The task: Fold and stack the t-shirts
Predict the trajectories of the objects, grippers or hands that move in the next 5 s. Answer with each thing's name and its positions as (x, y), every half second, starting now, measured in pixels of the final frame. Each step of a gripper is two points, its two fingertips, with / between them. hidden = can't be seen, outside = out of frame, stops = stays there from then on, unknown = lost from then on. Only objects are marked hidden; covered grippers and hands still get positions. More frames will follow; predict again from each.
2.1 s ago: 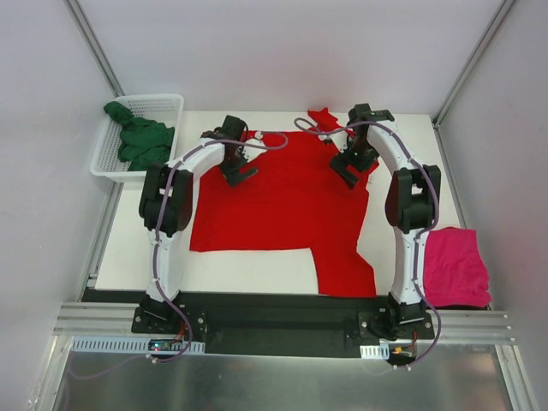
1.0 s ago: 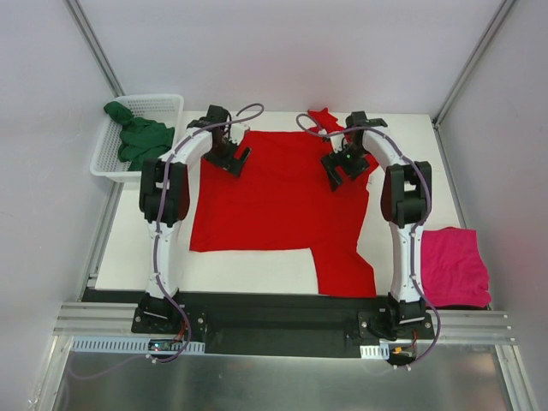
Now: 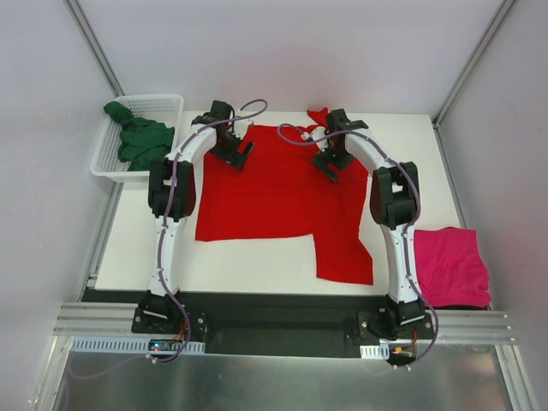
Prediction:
robot's left gripper: (222, 157)/(242, 170) (221, 159)/(241, 171) (217, 167)/(237, 180) (210, 182)/(231, 195) (236, 153)/(255, 171) (270, 148)/(284, 170) (295, 146)/(301, 171) (288, 138)/(293, 163) (286, 133)/(291, 159) (283, 126)/(290, 152) (278, 125)/(291, 149)
robot's right gripper: (335, 181)/(350, 162) (336, 191)/(351, 172) (336, 198)/(350, 178) (341, 207)/(354, 186) (336, 244)/(349, 223) (336, 264)/(348, 244) (330, 267)/(341, 249) (321, 272)/(330, 255) (323, 280)/(332, 266) (319, 284)/(326, 273) (315, 278)/(321, 266)

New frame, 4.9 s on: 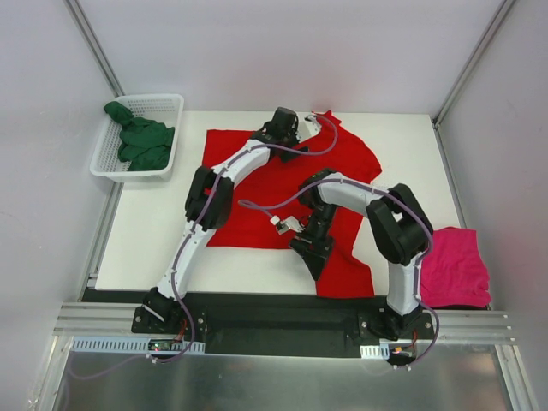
red t-shirt: (289, 199) (289, 199) (289, 199) (289, 199) (289, 200) (289, 200) (287, 201) (287, 201) (287, 201) (296, 201) (308, 201)
robot's left gripper: (278, 128)/(289, 151) (306, 124)/(318, 149) (312, 136)/(323, 162) (310, 139)/(321, 165) (301, 145)/(311, 171) (292, 142)/(303, 168) (282, 135)/(294, 162) (276, 142)/(287, 169) (243, 166)/(257, 192) (227, 180)/(242, 206) (226, 181)/(241, 206)
robot's right gripper: (315, 280)/(322, 268) (333, 293)/(343, 279) (334, 300)/(345, 287) (315, 297)/(325, 288) (312, 294)/(320, 279) (314, 298)/(324, 286) (301, 291)/(309, 283) (320, 246)/(331, 228) (351, 205)/(369, 185) (356, 202)/(373, 182) (375, 199)/(391, 178)

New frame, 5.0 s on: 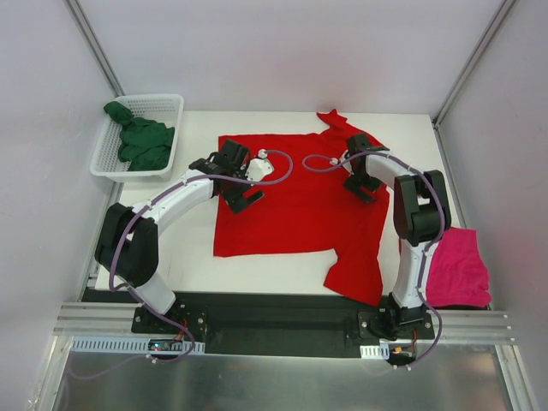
robot's left gripper: (226, 181)/(241, 206) (224, 182)/(240, 207) (249, 168)/(262, 194) (307, 179)/(314, 207) (302, 190)/(308, 216) (299, 196)/(306, 222) (296, 202)/(302, 227) (297, 206)/(304, 231) (298, 209)/(304, 234) (293, 206)/(302, 231) (265, 198)/(278, 222)
robot's right gripper: (375, 199)/(391, 178) (369, 174)/(388, 154) (384, 156)/(401, 135) (390, 145)/(408, 126) (382, 152)/(401, 133) (380, 157)/(397, 137) (380, 158)/(397, 138) (381, 157)/(397, 136) (383, 152)/(396, 130) (381, 167)/(394, 145) (374, 174)/(390, 153)

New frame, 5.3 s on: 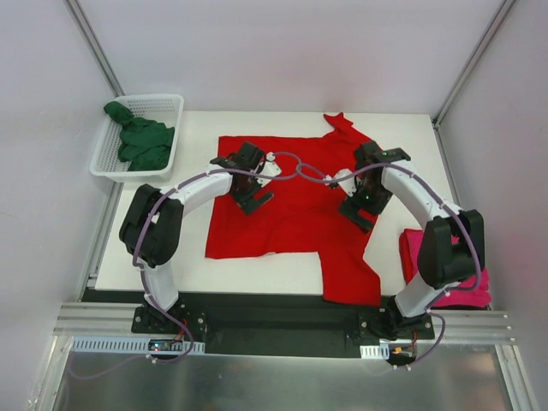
red t-shirt: (303, 203) (303, 203) (303, 203) (308, 203) (314, 201) (317, 199) (317, 199) (317, 199) (309, 197) (299, 195) (298, 195)
robot's left gripper: (234, 188)/(250, 211) (215, 187)/(233, 208) (207, 196)/(225, 217) (206, 198)/(224, 219) (205, 200)/(223, 221) (204, 200)/(222, 221) (215, 148)/(234, 170) (233, 151)/(247, 172) (224, 143)/(236, 166) (215, 142)/(228, 165) (203, 141)/(221, 166)
robot's right gripper: (365, 232)/(379, 210) (366, 193)/(384, 172) (369, 182)/(383, 160) (380, 185)/(393, 161) (390, 176)/(402, 152) (390, 170)/(402, 147) (383, 172)/(405, 149) (362, 202)/(380, 181) (358, 214)/(372, 192) (358, 235)/(368, 212) (352, 276)/(362, 255)

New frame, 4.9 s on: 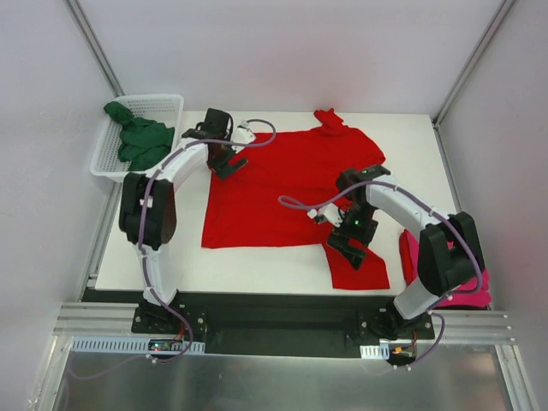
robot's left gripper: (209, 151)/(225, 174) (188, 145)/(208, 170) (184, 150)/(203, 175) (183, 154)/(202, 180) stops
robot's right gripper: (356, 268)/(364, 247) (344, 281)/(354, 258) (336, 292)/(343, 269) (335, 294)/(340, 272) (332, 300)/(336, 281) (330, 302)/(336, 286) (307, 288)/(313, 272) (310, 292)/(315, 276) (324, 269)/(333, 251) (350, 259)/(369, 247) (357, 247)/(375, 235)

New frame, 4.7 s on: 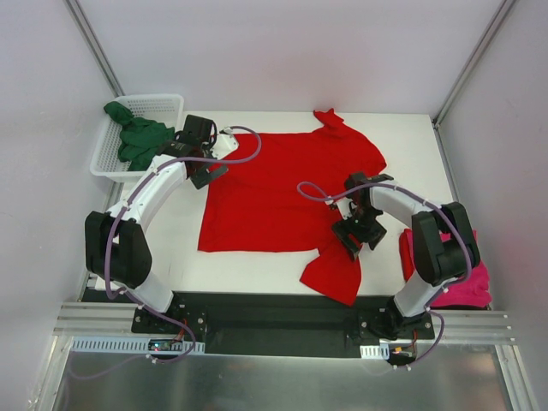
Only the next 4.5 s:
red t-shirt: (294, 199) (294, 199) (294, 199) (295, 199) (299, 198) (301, 197) (301, 197) (298, 196) (280, 190) (279, 190)
robot's left gripper: (182, 151)/(199, 178) (182, 151)/(199, 178) (182, 151)/(199, 178) (182, 151)/(199, 178) (182, 151)/(199, 178) (189, 156)/(205, 182) (223, 143)/(236, 167) (227, 140)/(238, 164) (207, 134)/(218, 158) (208, 129)/(223, 154)
robot's right gripper: (352, 260)/(370, 249) (359, 232)/(377, 221) (360, 225)/(371, 218) (366, 218)/(366, 218) (372, 206)/(372, 206) (361, 215)/(386, 202) (354, 244)/(370, 223) (354, 265)/(363, 242) (353, 280)/(357, 258) (342, 288)/(346, 265)

